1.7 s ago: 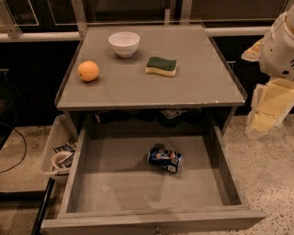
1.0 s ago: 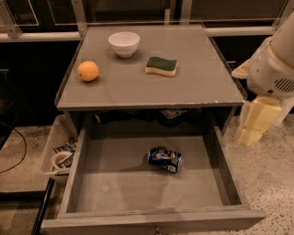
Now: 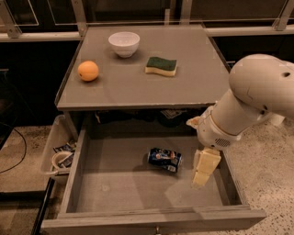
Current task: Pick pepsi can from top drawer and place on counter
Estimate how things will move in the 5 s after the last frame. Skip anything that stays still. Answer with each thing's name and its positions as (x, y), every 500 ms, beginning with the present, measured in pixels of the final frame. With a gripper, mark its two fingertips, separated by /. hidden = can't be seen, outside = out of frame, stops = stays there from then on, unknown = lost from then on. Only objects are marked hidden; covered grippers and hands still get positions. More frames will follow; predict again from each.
blue pepsi can: (164, 160) (164, 160) (164, 160) (164, 160) (164, 160) (164, 160) (164, 159) (164, 159) (164, 158) (166, 156) (172, 151)
robot gripper: (195, 186)/(187, 123) (191, 188)/(184, 124) (184, 189)/(181, 128) (176, 191)/(177, 132) (170, 187)/(174, 133) (166, 182)/(171, 132) (164, 180)/(169, 132) (160, 171)/(164, 141) (159, 166)/(163, 145) (161, 164)/(165, 143) (167, 161)/(169, 139)

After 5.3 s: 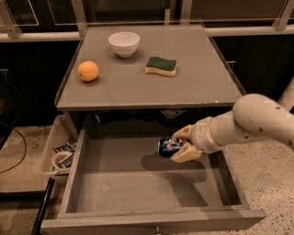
blue pepsi can: (175, 149) (183, 136) (191, 123) (197, 105) (200, 76) (201, 62) (202, 58) (203, 61) (200, 67) (197, 69) (196, 70)
robot gripper: (171, 159)/(172, 137) (178, 147)/(180, 123) (185, 134)/(188, 109) (191, 117)/(195, 91) (194, 88)/(198, 62) (195, 73)/(199, 48) (197, 68)/(201, 45) (197, 68)/(201, 49) (194, 74)/(199, 55) (191, 76)/(196, 58) (191, 79)/(196, 57)

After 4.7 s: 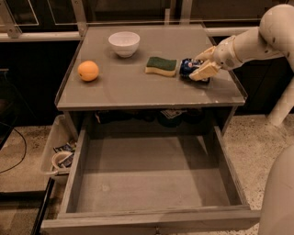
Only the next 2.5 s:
robot gripper: (190, 77)/(195, 59) (191, 80)/(197, 56) (192, 84)/(200, 53) (192, 87)/(202, 47) (195, 84)/(205, 38) (205, 85)/(214, 31)

